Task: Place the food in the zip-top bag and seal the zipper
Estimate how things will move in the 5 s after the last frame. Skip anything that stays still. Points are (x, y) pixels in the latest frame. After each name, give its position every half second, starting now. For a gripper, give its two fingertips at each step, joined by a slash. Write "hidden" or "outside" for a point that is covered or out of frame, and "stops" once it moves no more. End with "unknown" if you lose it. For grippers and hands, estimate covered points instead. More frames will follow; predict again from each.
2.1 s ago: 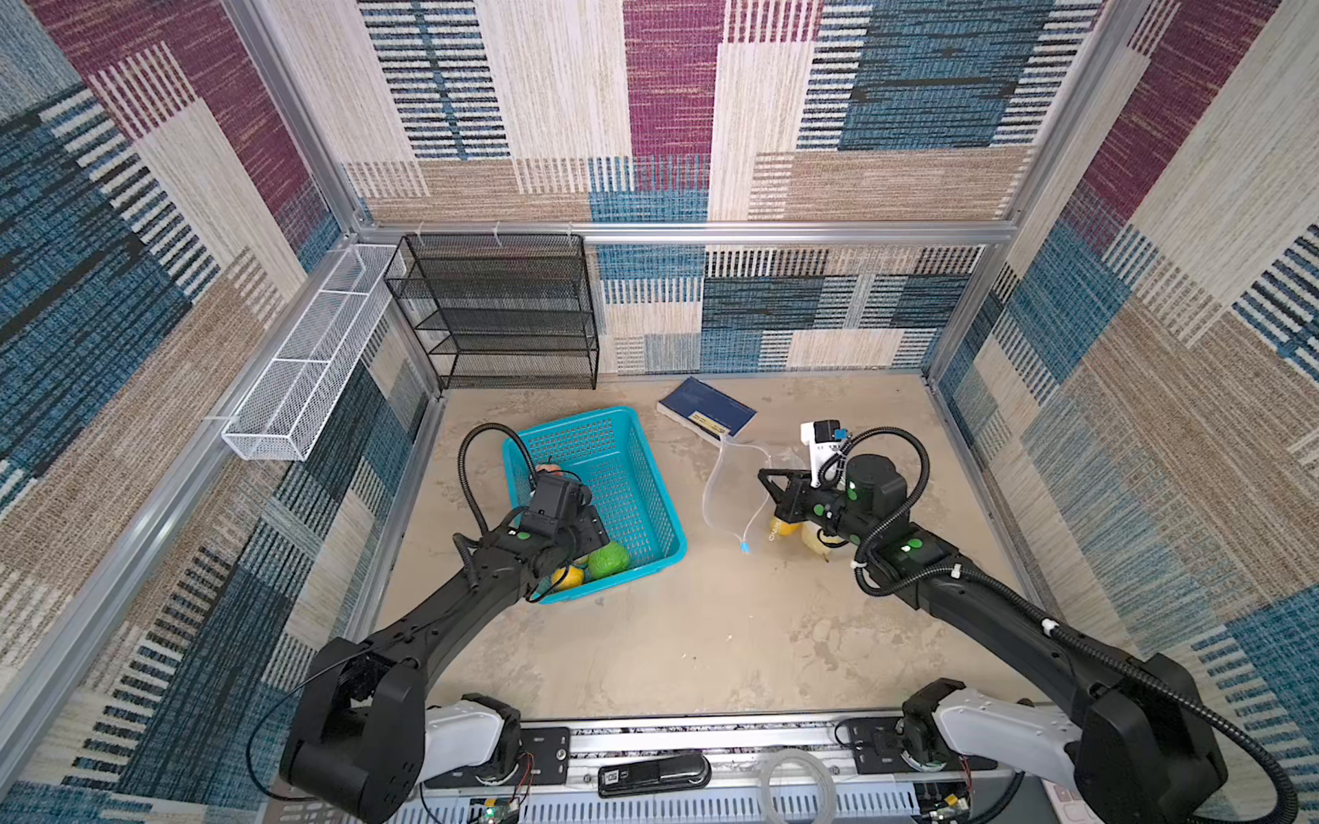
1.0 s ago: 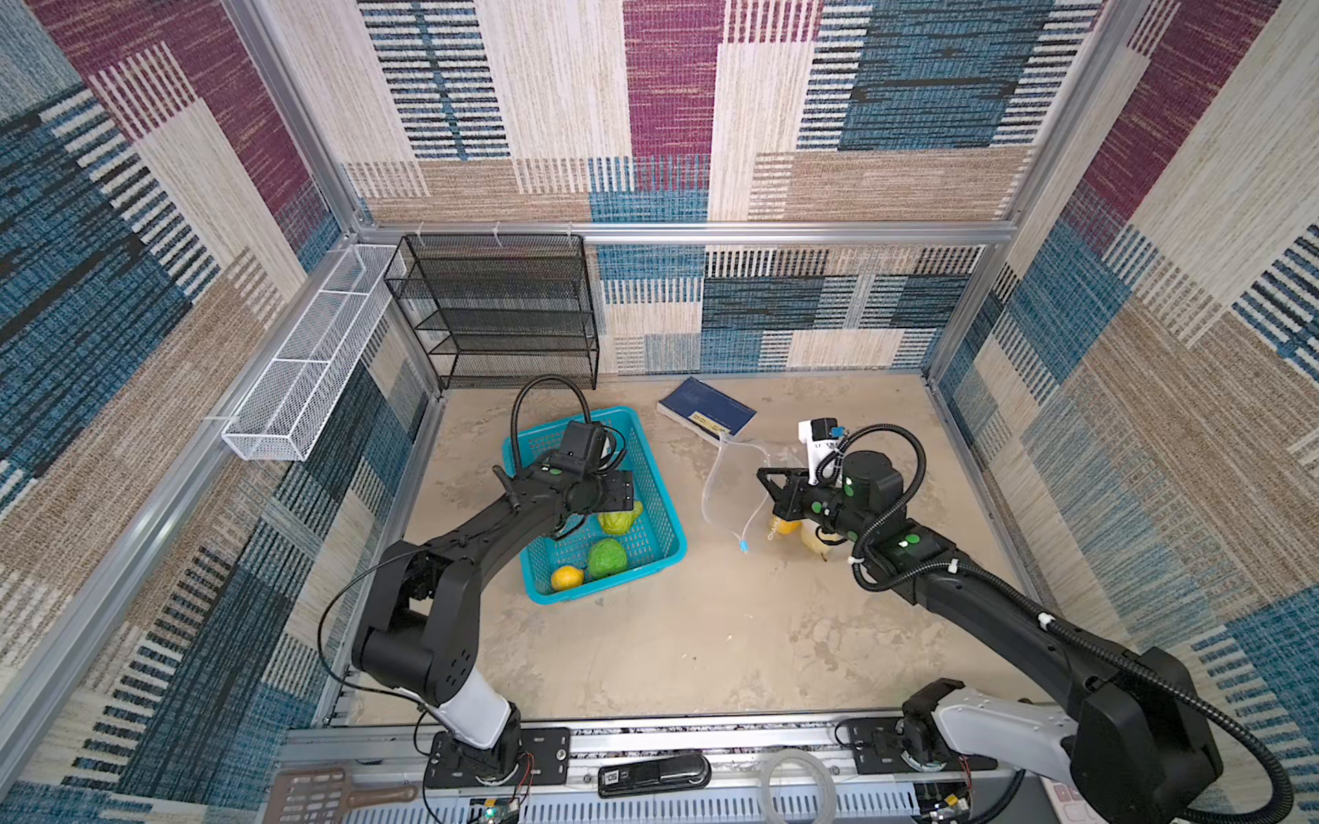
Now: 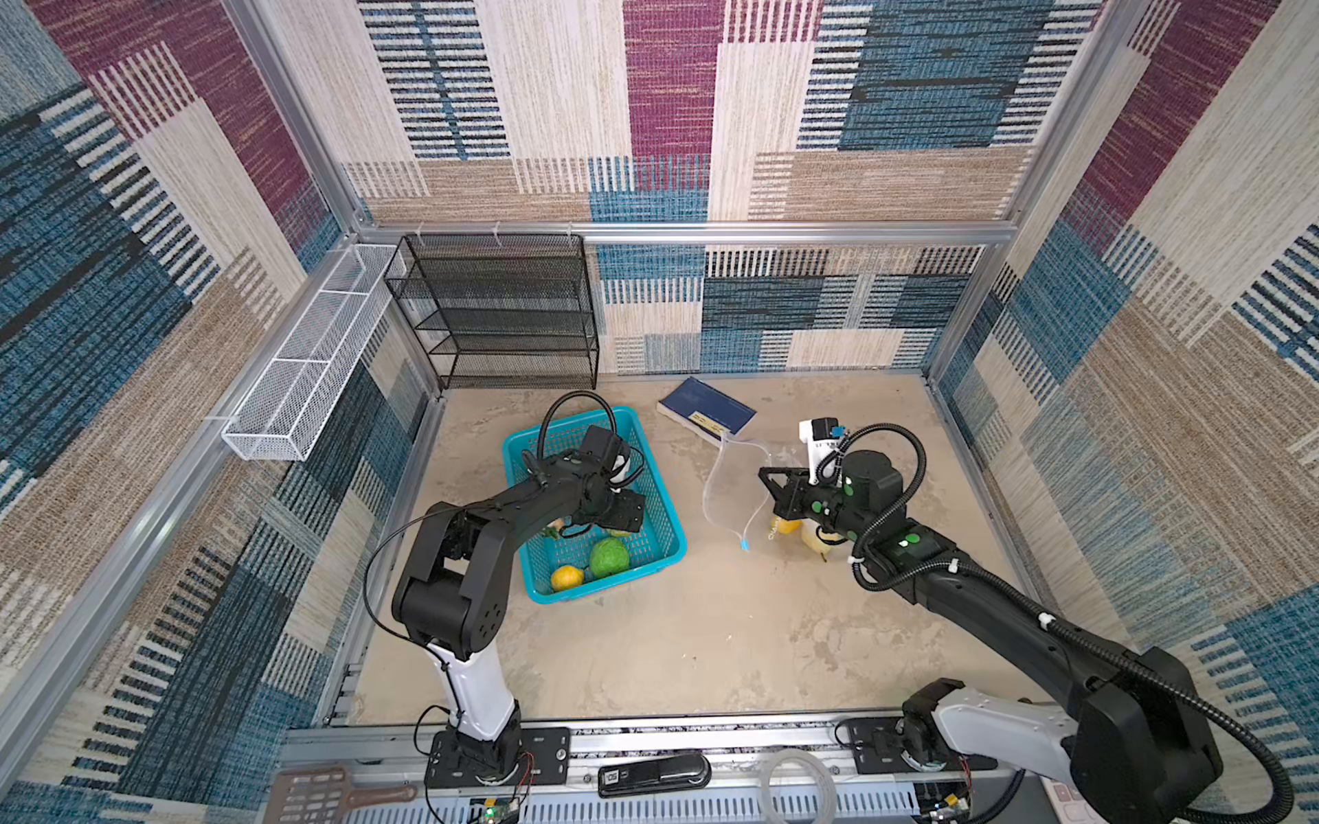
yellow-green pear: hidden hidden (641, 482) (700, 483) (735, 488) (751, 507) (779, 538) stops
robot's left gripper: (603, 517)/(642, 522) (605, 511)/(634, 515) (622, 489)/(650, 491) (707, 494)/(731, 494) (719, 495)/(746, 495) (707, 499)/(744, 503) (701, 487)/(739, 493) (596, 530)/(641, 527) (588, 562)/(632, 554) (610, 545)/(652, 537) (609, 561)/(657, 555)

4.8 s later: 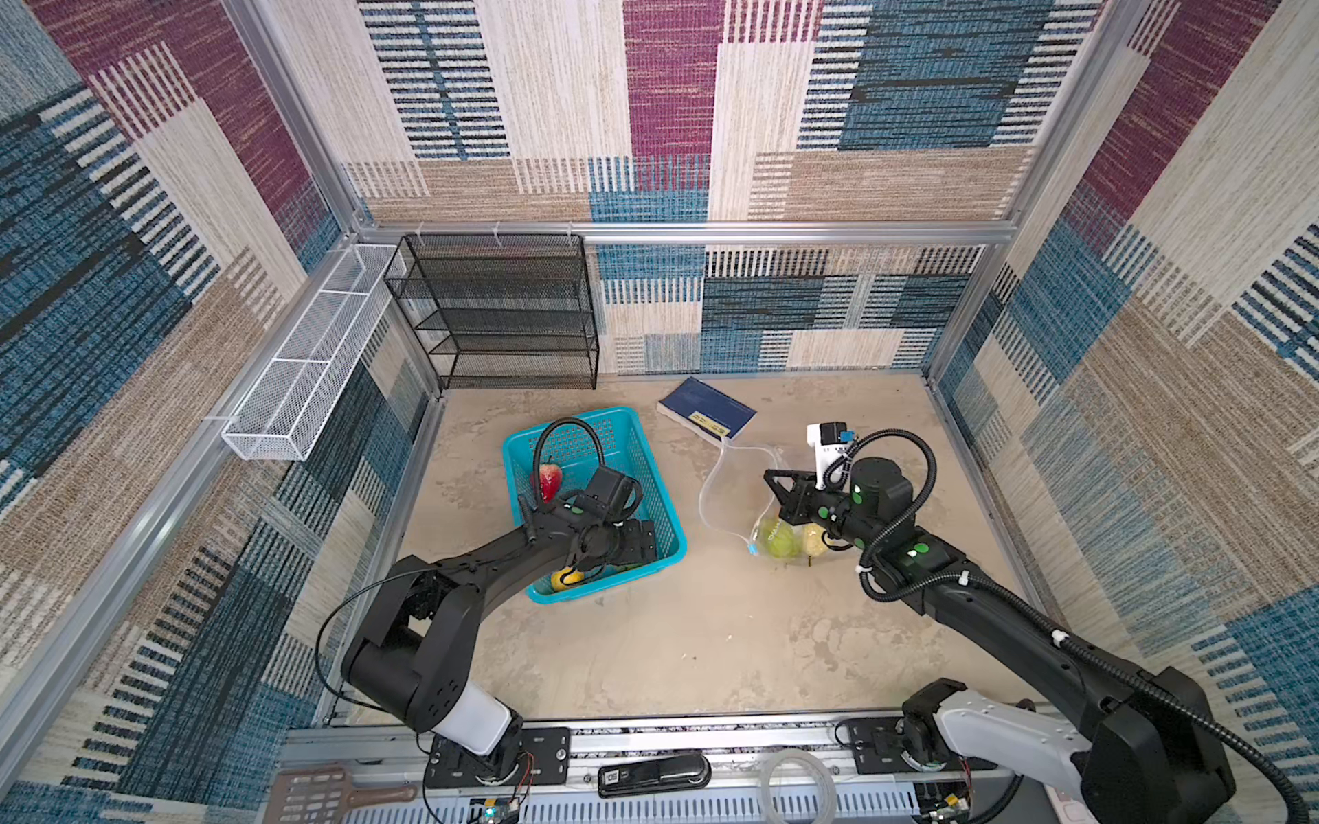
round green fruit: hidden hidden hidden (662, 494) hidden hidden (758, 521) stops
robot's left gripper: (606, 555)/(654, 548) (613, 563)/(653, 558) (615, 549)/(646, 546) (650, 495)/(679, 494) (713, 494)/(741, 497) (723, 503)/(754, 510) (707, 503)/(749, 513) (681, 496)/(727, 507) (587, 543)/(636, 542) (565, 563)/(615, 558) (562, 582)/(612, 576)

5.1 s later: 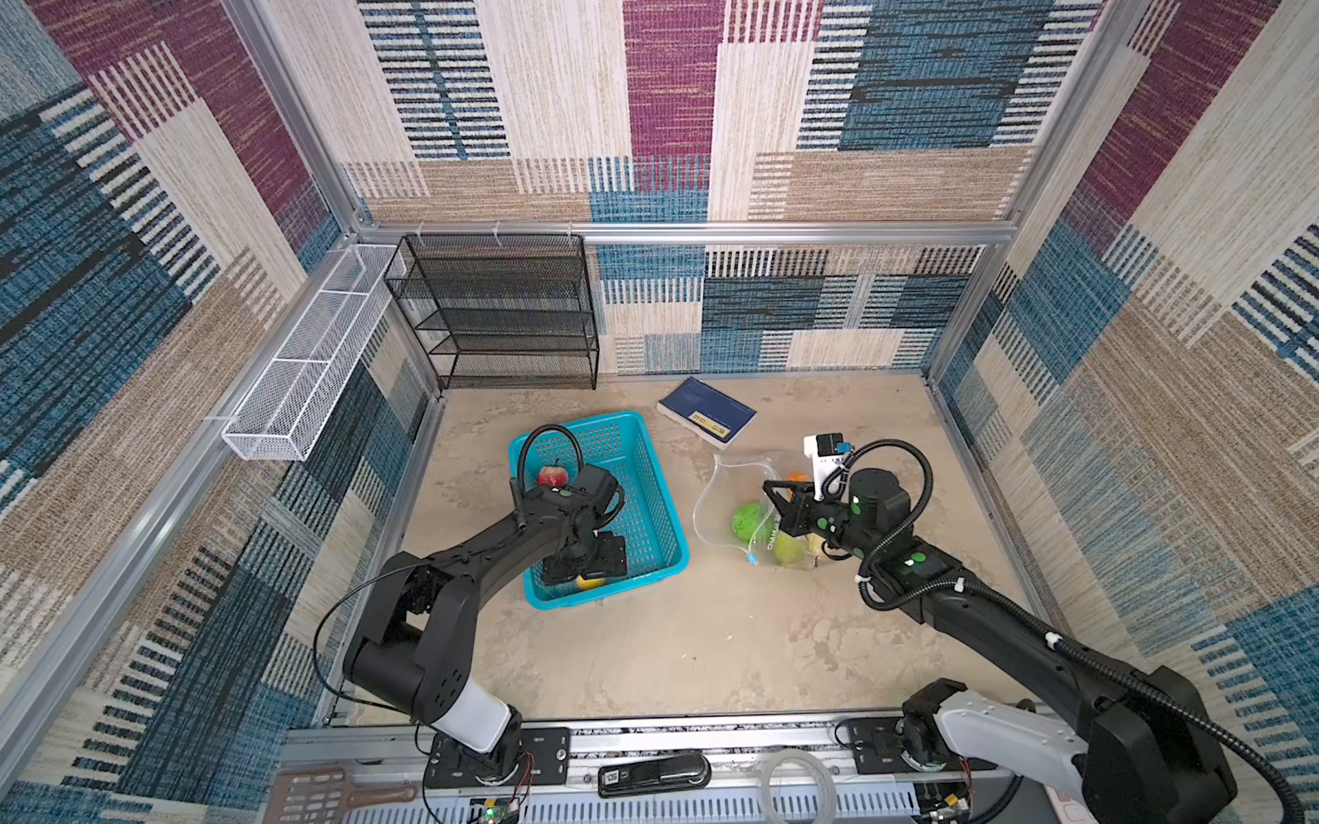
yellow lemon: (589, 577) (602, 571) (602, 571) hidden (647, 507) (692, 497) hidden hidden hidden (732, 523) (730, 521)
robot's left gripper: (569, 578)/(618, 572) (587, 567)/(633, 559) (590, 570)/(631, 563) (596, 571)/(623, 566) (611, 527)/(638, 521) (686, 496)/(708, 496) (722, 501)/(746, 505) (716, 513)/(745, 517) (712, 511)/(748, 516) (698, 499)/(735, 505) (610, 507)/(650, 501)

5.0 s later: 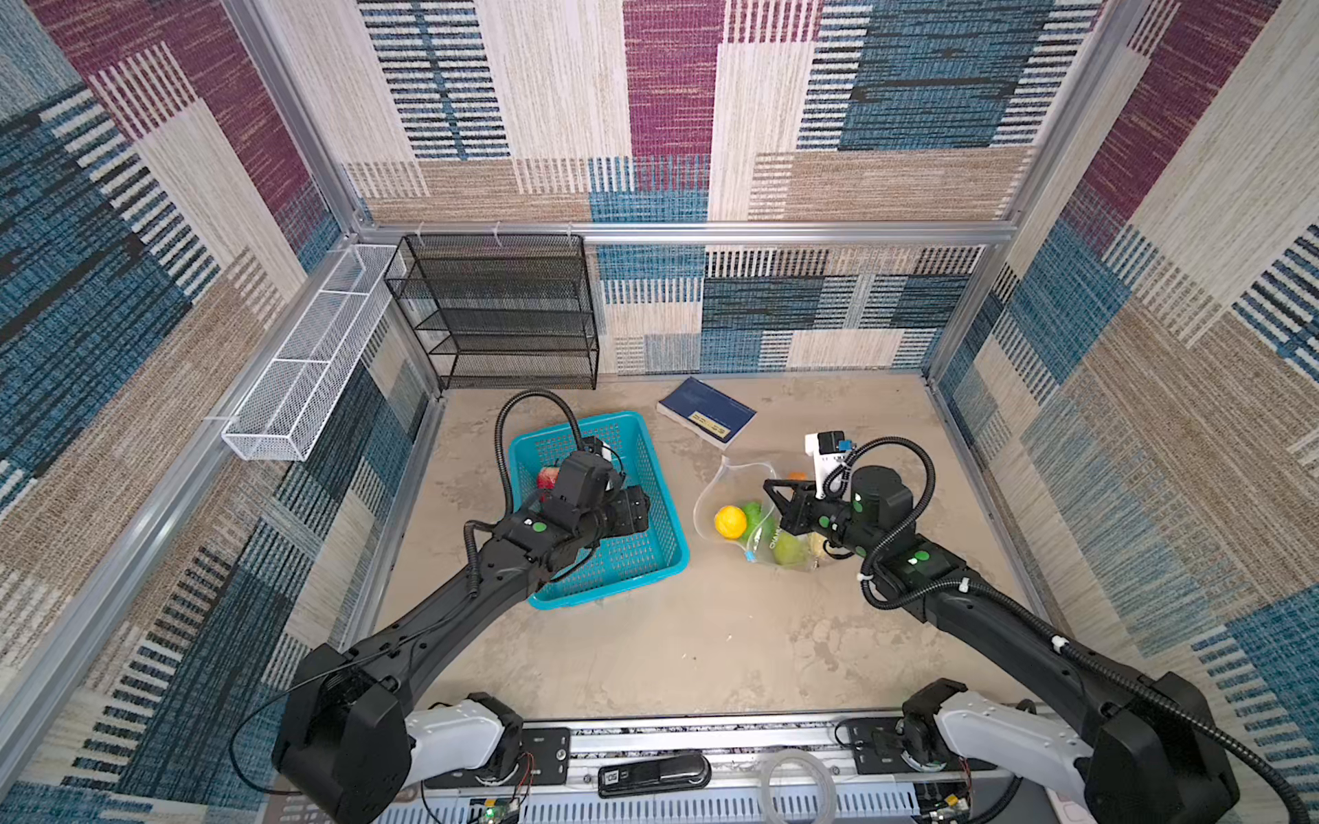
red-pink peach: hidden hidden hidden hidden hidden hidden (685, 488) (728, 503) hidden (731, 529) (728, 529)
robot's left gripper: (610, 507)/(650, 502) (564, 515)/(606, 506) (549, 522)/(590, 515) (548, 521)/(586, 515) (557, 513)/(581, 510) (592, 488)/(618, 485) (678, 489)/(701, 494) (724, 500)/(744, 514) (729, 503)/(754, 520) (713, 493)/(747, 513) (676, 494)/(705, 506)

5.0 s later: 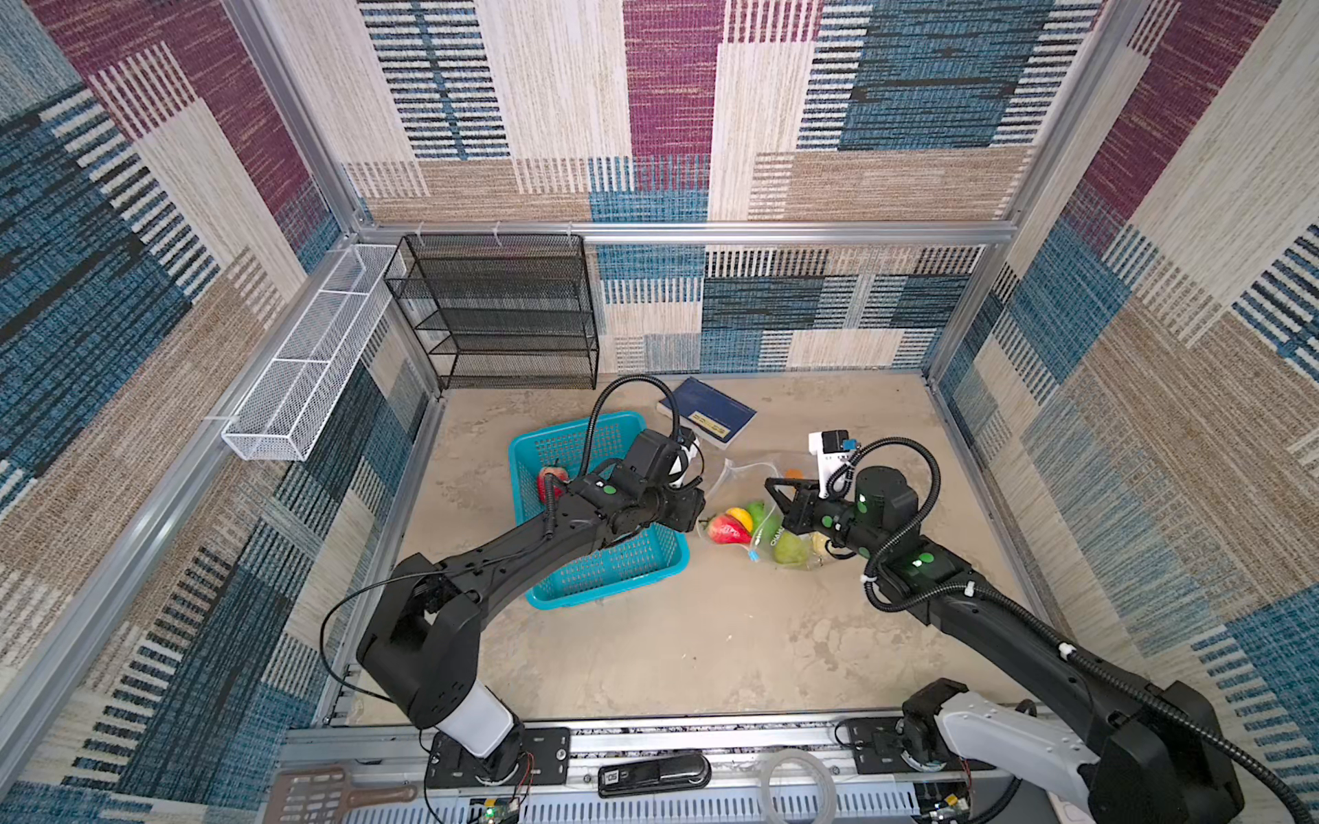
yellow-green pear: (791, 548) (786, 542) (781, 536) (776, 535) stops
round green fruit: (761, 519) (759, 506) (757, 492) (752, 489) (744, 493) stops
pale yellow potato-like food: (822, 544) (813, 535) (804, 525) stops
small orange fruit: (795, 482) (779, 480) (762, 477) (762, 480) (777, 488) stops
robot's left gripper: (675, 494)/(705, 506) (703, 495)/(716, 501) (716, 472)/(717, 472) (713, 486)/(714, 486) (667, 478)/(690, 483) (580, 477)/(612, 474) (550, 470)/(580, 465) (544, 470)/(575, 466) stops
robot's right gripper: (766, 483)/(767, 483) (768, 482)/(769, 482) (781, 468)/(783, 468) (791, 456)/(792, 456) (766, 475)/(768, 475) stops

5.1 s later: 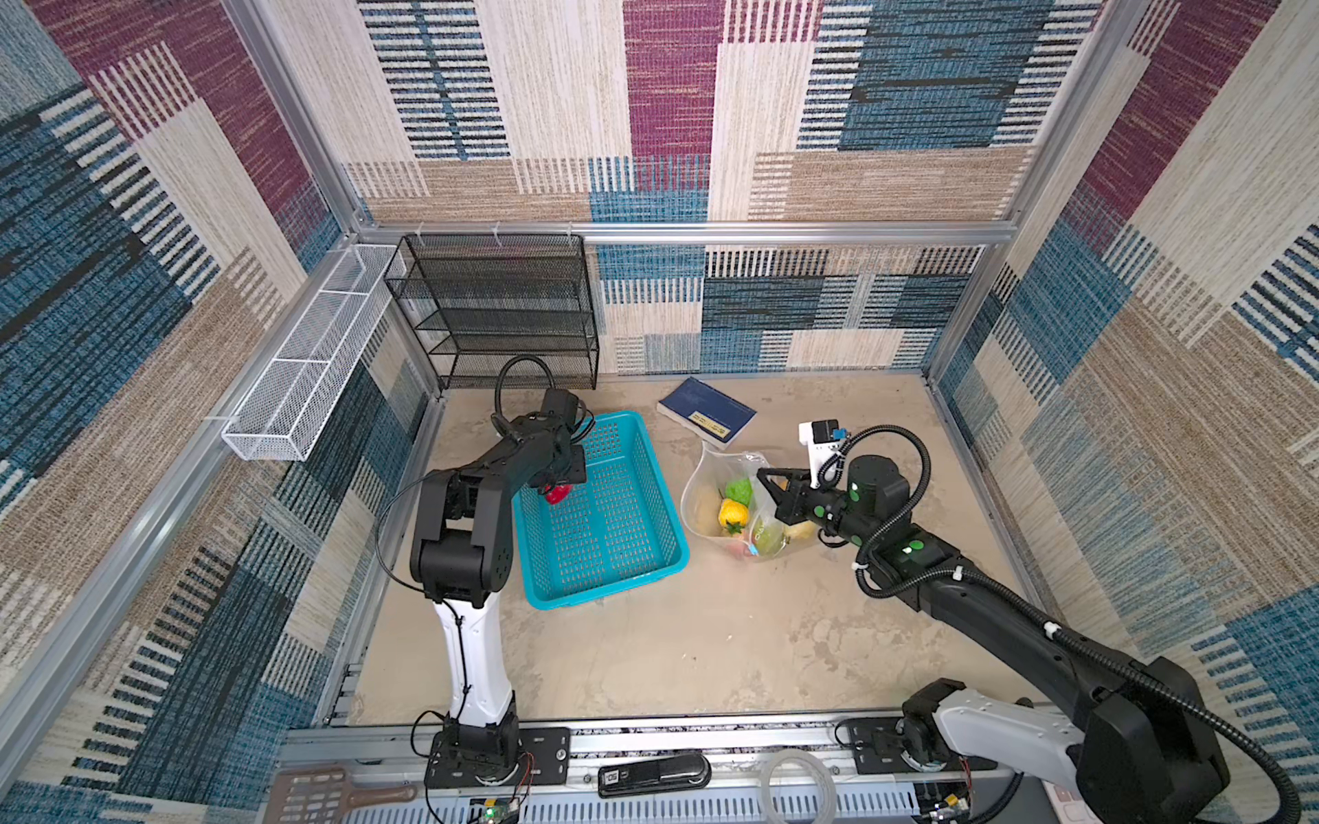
red apple: (556, 486) (564, 499) (579, 509) (581, 511) (581, 509) (602, 501) (683, 494) (730, 503) hidden hidden hidden
robot's left gripper: (547, 479)/(576, 476) (555, 490)/(583, 487) (569, 501)/(599, 498) (569, 505)/(605, 502) (573, 502)/(599, 500) (597, 488)/(624, 488) (678, 479)/(703, 484) (735, 482)/(759, 491) (730, 489)/(758, 499) (716, 482)/(758, 496) (728, 534)/(767, 548)

